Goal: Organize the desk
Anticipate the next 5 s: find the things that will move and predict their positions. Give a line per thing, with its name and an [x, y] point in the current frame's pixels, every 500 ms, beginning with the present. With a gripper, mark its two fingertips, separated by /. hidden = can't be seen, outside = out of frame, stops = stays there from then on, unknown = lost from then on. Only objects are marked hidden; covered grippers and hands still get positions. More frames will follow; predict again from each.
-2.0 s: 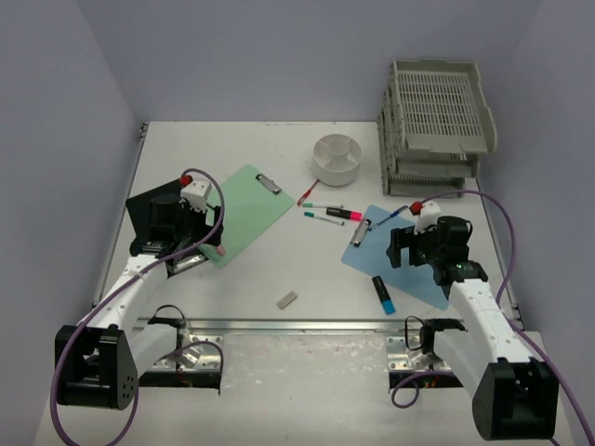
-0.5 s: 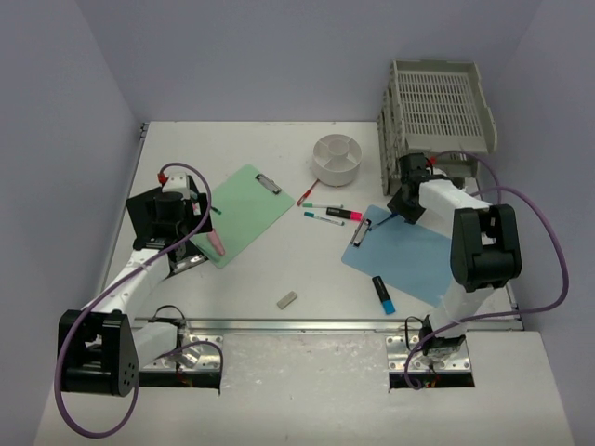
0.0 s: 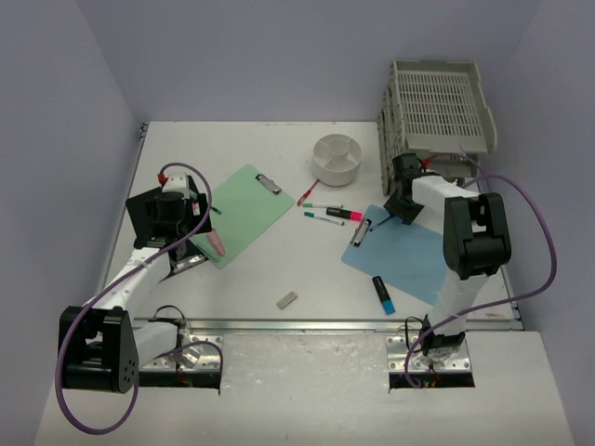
blue pen: [389, 218] [393, 220] [394, 227] [386, 188] [342, 128] [336, 109] [338, 121] [339, 138] [341, 151] stops
robot's left gripper: [169, 221]/[202, 218] [168, 220]/[201, 217] [167, 219]/[200, 217] [181, 213]/[213, 217] [191, 207]/[222, 213] [193, 204]/[224, 210] [196, 197]/[226, 203] [226, 174]/[252, 184] [282, 173]/[301, 183] [299, 174]/[314, 183] [305, 190]/[310, 194]
robot's right gripper: [393, 214]/[403, 221] [396, 217]/[401, 220] [397, 226]/[397, 226] [382, 180]/[382, 180] [333, 118]/[333, 118] [335, 108]/[335, 108] [336, 126]/[337, 126] [332, 137]/[345, 134] [345, 140]/[360, 135] [361, 150]/[376, 144] [359, 159]/[374, 151]

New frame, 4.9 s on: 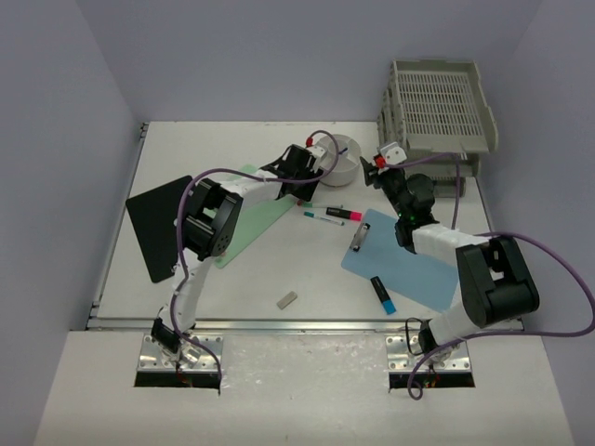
red pen: [308, 192] [300, 200] [287, 191] [289, 200] [293, 205] [294, 204] hidden hidden [335, 137] [340, 130] [345, 128]
robot's left gripper: [303, 188]/[312, 193] [301, 201]/[301, 202] [279, 182]/[279, 182] [289, 211]/[289, 211] [293, 212]/[293, 211] [293, 210]/[293, 210] [274, 199]/[296, 189] [223, 168]/[246, 156] [212, 171]/[238, 162] [210, 174]/[236, 166] [202, 182]/[227, 175]
robot's right gripper: [361, 157]/[375, 149] [350, 174]/[370, 156] [325, 208]/[333, 179] [289, 244]/[282, 223] [282, 234]/[275, 219] [276, 220]/[275, 217] [280, 198]/[280, 197] [323, 103]/[324, 102] [330, 113]/[331, 113] [334, 108]/[336, 108] [343, 111]/[344, 111]

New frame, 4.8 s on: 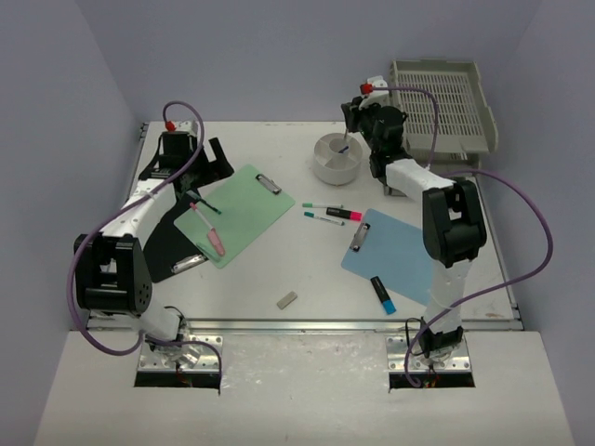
red pen: [347, 126] [343, 131] [339, 136] [336, 140] [336, 140] [336, 140] hidden hidden hidden [336, 140] [336, 140]
dark green pen: [204, 202] [206, 200] [209, 199] [211, 197] [227, 189] [254, 183] [274, 196] [275, 193] [295, 171] [336, 125] [340, 132]
robot's left gripper: [204, 179]/[232, 171] [200, 187]/[221, 180] [198, 200]/[214, 194] [211, 198]/[212, 198] [229, 197]/[229, 197] [264, 193]/[264, 193] [275, 197]/[275, 197] [273, 194]/[274, 195] [231, 173]/[255, 176] [214, 175]/[242, 175] [207, 178]/[236, 177]
robot's right gripper: [343, 104]/[345, 104] [337, 117]/[347, 115] [325, 128]/[350, 120] [327, 131]/[353, 116] [319, 147]/[341, 139] [291, 147]/[299, 150] [271, 166]/[275, 165] [274, 174]/[274, 174] [299, 151]/[300, 150] [335, 108]/[336, 107] [340, 113]/[341, 113]

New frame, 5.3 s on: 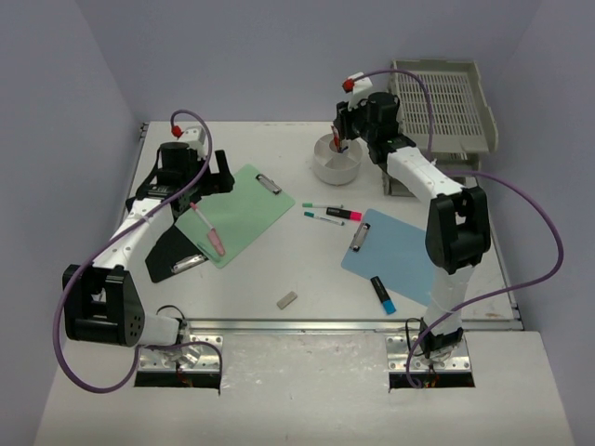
white marker with pink cap: [203, 217] [203, 217] [203, 217] [204, 213] [209, 198] [264, 133] [310, 131] [323, 138] [322, 146] [321, 150] hidden
robot's left gripper: [203, 181]/[233, 181] [191, 192]/[220, 189] [191, 215]/[205, 211] [196, 207]/[199, 206] [205, 183]/[206, 183] [263, 110]/[263, 111] [320, 118]/[321, 118] [325, 123]/[325, 123] [320, 126]/[331, 132] [240, 94]/[253, 98] [186, 146]/[198, 147]
robot's right gripper: [335, 121]/[344, 117] [330, 132]/[347, 124] [339, 159]/[356, 148] [340, 172]/[356, 162] [340, 174]/[356, 164] [362, 169]/[379, 165] [363, 179]/[382, 175] [364, 195]/[388, 183] [364, 202]/[385, 183] [324, 183]/[328, 172] [310, 200]/[312, 190]

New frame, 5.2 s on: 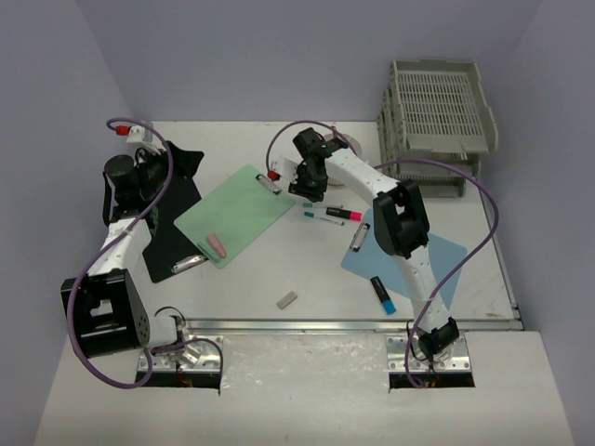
white marker with green cap: [323, 205] [323, 205] [320, 205] [317, 197] [311, 145] [315, 137] [318, 139] hidden [319, 151] stops
robot's left gripper: [189, 152]/[201, 153] [186, 155]/[198, 156] [185, 157]/[196, 158] [183, 161]/[195, 161] [180, 163]/[196, 162] [173, 164]/[199, 162] [173, 165]/[199, 163] [174, 167]/[199, 164] [174, 168]/[200, 166] stops
robot's right gripper: [313, 201]/[314, 192] [314, 207]/[315, 198] [316, 209]/[316, 208] [308, 203]/[308, 203] [302, 138]/[302, 137] [310, 127]/[310, 126] [315, 128]/[315, 128] [311, 139]/[324, 133] [287, 147]/[294, 134] [304, 218]/[309, 206] [309, 217]/[312, 210]

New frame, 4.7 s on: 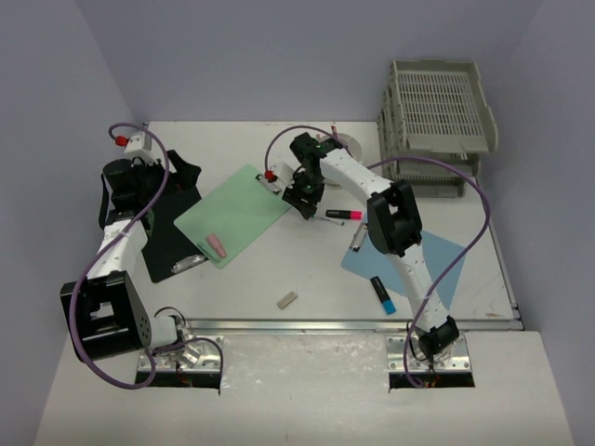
white marker with teal cap: [324, 218] [323, 219] [320, 224] [308, 144] [322, 136] [324, 138] hidden hidden [325, 151] stops
robot's left gripper: [172, 171]/[199, 169] [171, 172]/[198, 169] [172, 174]/[198, 171] [171, 171]/[198, 169] [172, 170]/[198, 167] [172, 170]/[198, 167] [171, 171]/[197, 168] [167, 166]/[195, 165] [167, 169]/[196, 171] [169, 174]/[198, 179] [172, 179]/[200, 182]
robot's right gripper: [305, 218]/[310, 206] [311, 218]/[313, 212] [307, 223]/[307, 222] [299, 135]/[299, 135] [318, 122]/[319, 122] [320, 117]/[320, 117] [315, 134]/[325, 130] [322, 145]/[337, 135] [366, 260]/[371, 242] [386, 292]/[383, 270] [387, 289]/[379, 268]

